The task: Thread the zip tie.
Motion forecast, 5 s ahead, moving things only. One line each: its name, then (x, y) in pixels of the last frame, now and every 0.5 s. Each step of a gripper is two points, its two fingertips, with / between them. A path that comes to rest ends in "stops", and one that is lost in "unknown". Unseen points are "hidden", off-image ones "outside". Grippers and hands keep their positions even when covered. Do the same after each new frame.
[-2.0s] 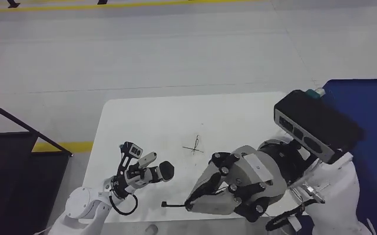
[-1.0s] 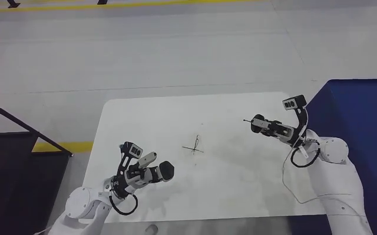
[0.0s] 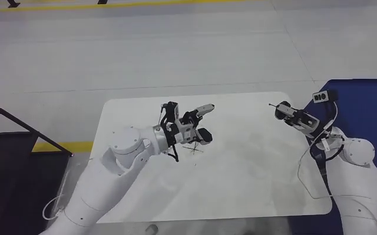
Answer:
robot's left gripper: (210, 136)/(213, 103) (190, 138)/(215, 118) (180, 121)/(214, 115) (187, 130)/(216, 130) (191, 135)/(197, 135) (194, 138)/(200, 139) (194, 138)/(201, 140) (200, 137)/(202, 137) (200, 134)/(202, 134) (201, 136)/(202, 136) (202, 136)/(202, 136)

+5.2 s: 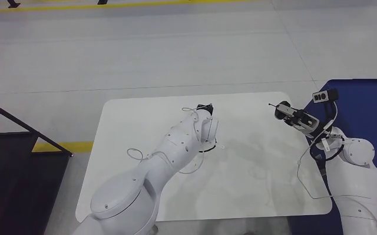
robot's left gripper: (203, 137)/(204, 137) (200, 134)/(200, 134) (194, 133)/(199, 133) (195, 136)/(198, 136) (193, 135)/(199, 136) (190, 132)/(196, 133) (188, 136)/(194, 136) (194, 135)/(194, 135) (188, 133)/(190, 133) (182, 135)/(191, 136) (190, 139)/(191, 140)

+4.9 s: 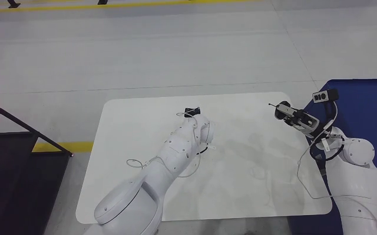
black zip tie: (282, 109) (282, 109) (282, 109) (282, 109) (282, 109) (267, 121) (255, 132) (245, 132) (242, 131) stops
black zip tie: hidden hidden hidden hidden hidden (192, 120) (198, 117) (210, 107) (221, 108) (224, 109) (225, 112)
robot's left gripper: (187, 139)/(193, 140) (192, 138)/(192, 138) (193, 135)/(194, 135) (184, 132)/(184, 133) (183, 130)/(184, 130) (187, 120)/(187, 119) (197, 111)/(197, 111) (212, 99)/(213, 99) (220, 103)/(221, 103) (223, 103)/(224, 103) (224, 105)/(224, 105)
robot's right gripper: (276, 106)/(276, 106) (276, 106)/(276, 106) (276, 106)/(276, 106) (276, 106)/(276, 106) (276, 106)/(276, 106) (261, 117)/(260, 117) (248, 130)/(248, 130) (236, 130)/(236, 130) (236, 127)/(236, 127) stops

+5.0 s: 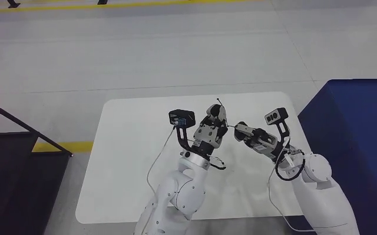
black zip tie: (240, 129) (241, 128) (240, 129) (240, 128) (245, 121) stops
black zip tie: (225, 112) (223, 113) (225, 115) (223, 113) (229, 105) stops
robot's left gripper: (224, 105)/(224, 105) (222, 106)/(222, 106) (226, 111)/(226, 111) (211, 110)/(233, 113) (186, 107)/(219, 105) (195, 108)/(237, 129) (208, 113)/(244, 135) (219, 115)/(237, 125) (223, 116)/(234, 122) (227, 116)/(237, 122) (233, 117)/(234, 117)
robot's right gripper: (235, 126)/(235, 126) (235, 125)/(235, 125) (234, 126)/(234, 126) (233, 126)/(233, 127) (239, 117)/(239, 117) stops

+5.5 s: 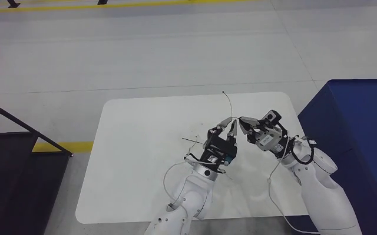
black zip tie: (245, 120) (245, 120) (244, 120) (244, 121) (244, 120) (246, 117) (251, 114) (258, 109) (262, 106) (263, 105) (259, 106)
black zip tie: (230, 105) (229, 105) (228, 105) (227, 105) (227, 106) (228, 110) (233, 113) (243, 114) (247, 117) (246, 121) (240, 118)
robot's left gripper: (232, 116)/(236, 119) (227, 115)/(238, 122) (228, 116)/(236, 120) (228, 116)/(234, 119) (228, 117)/(233, 120) (232, 119)/(232, 119) (238, 124)/(238, 124) (238, 124)/(239, 125) (238, 126)/(238, 127) (238, 129)/(238, 129) (235, 124)/(235, 124)
robot's right gripper: (239, 117)/(239, 118) (239, 118)/(239, 118) (239, 118)/(238, 118) (237, 118)/(237, 118) (237, 118)/(237, 118) (237, 118)/(237, 118) (244, 111)/(244, 111) (254, 105)/(253, 105) (260, 102)/(259, 102) (265, 100)/(265, 100) (258, 106)/(258, 106)

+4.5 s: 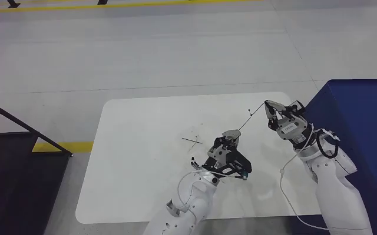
black zip tie: (263, 105) (259, 106) (257, 109) (247, 114) (253, 114) (256, 115) (256, 116) (257, 116) (261, 109) (251, 119) (239, 139)
black zip tie: (246, 121) (240, 118) (237, 118) (234, 114) (236, 117) (238, 119) (239, 121) (240, 122) (240, 124) (235, 132) (226, 157)
robot's left gripper: (238, 129)/(238, 129) (235, 124)/(235, 124) (233, 128)/(233, 128) (223, 118)/(223, 119) (227, 121)/(227, 122) (230, 125)/(230, 125) (230, 126)/(230, 126) (232, 127)/(232, 127) (232, 129)/(232, 129) (222, 123)/(235, 134) (182, 120)/(209, 137)
robot's right gripper: (265, 100)/(265, 100) (258, 106)/(258, 106) (266, 101)/(265, 101) (265, 102)/(263, 103) (255, 109)/(242, 123) (257, 107)/(248, 116) (255, 108)/(247, 115) (252, 112)/(252, 112) (263, 106)/(263, 106) (259, 108)/(258, 109) (240, 135)/(240, 135)

